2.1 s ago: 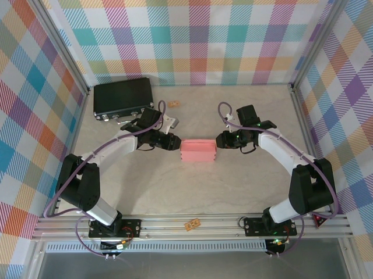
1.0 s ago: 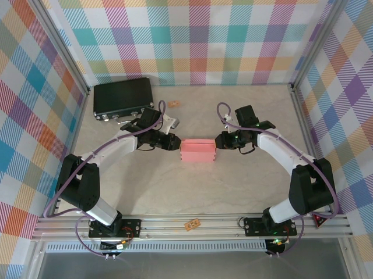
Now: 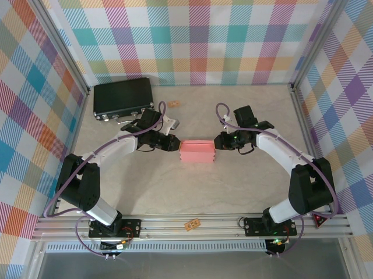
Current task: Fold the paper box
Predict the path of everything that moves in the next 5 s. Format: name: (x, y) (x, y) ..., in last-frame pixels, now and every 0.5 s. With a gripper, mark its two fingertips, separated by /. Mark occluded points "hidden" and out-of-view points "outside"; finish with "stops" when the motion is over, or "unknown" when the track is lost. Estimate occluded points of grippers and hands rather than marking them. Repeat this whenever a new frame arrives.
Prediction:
robot's left gripper: (178, 145)/(180, 146) (178, 146)/(180, 146) (178, 146)/(180, 146) (178, 146)/(179, 146) (178, 149)/(179, 149) (177, 145)/(179, 146) (177, 138)/(182, 138) (177, 143)/(182, 143) stops

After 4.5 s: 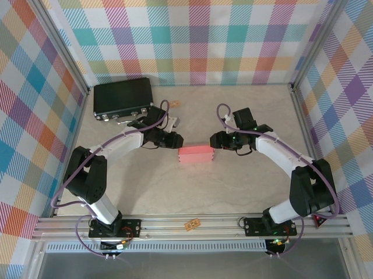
robot's left gripper: (178, 144)/(182, 145) (178, 144)/(182, 145) (176, 144)/(183, 145) (171, 146)/(181, 148) (173, 151)/(181, 152) (176, 151)/(181, 152) (178, 149)/(183, 151) (175, 146)/(183, 148) (161, 143)/(172, 146) (157, 144)/(169, 147) (155, 146)/(167, 148)
robot's right gripper: (210, 144)/(218, 145) (210, 148)/(217, 149) (210, 151)/(218, 152) (210, 152)/(217, 153) (209, 152)/(217, 153) (209, 152)/(217, 152) (210, 145)/(220, 142) (205, 150)/(210, 138) (203, 153)/(204, 140) (201, 157)/(200, 144) (200, 158)/(199, 149)

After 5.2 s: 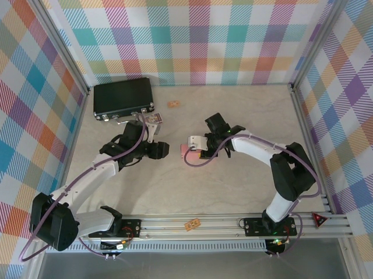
pink paper box: (198, 152) (197, 146) stops
robot's left gripper: (154, 145)/(166, 148) (154, 145)/(166, 148) (154, 145)/(166, 148) (150, 144)/(163, 147) (118, 143)/(140, 143) (112, 145)/(133, 142) (119, 137)/(138, 135) stops
robot's right gripper: (200, 155)/(200, 146) (199, 146)/(199, 137) (197, 153)/(198, 139) (196, 151)/(201, 136) (231, 134)/(246, 126) (250, 133)/(267, 133) (252, 132)/(268, 133) (248, 135)/(264, 135) stops

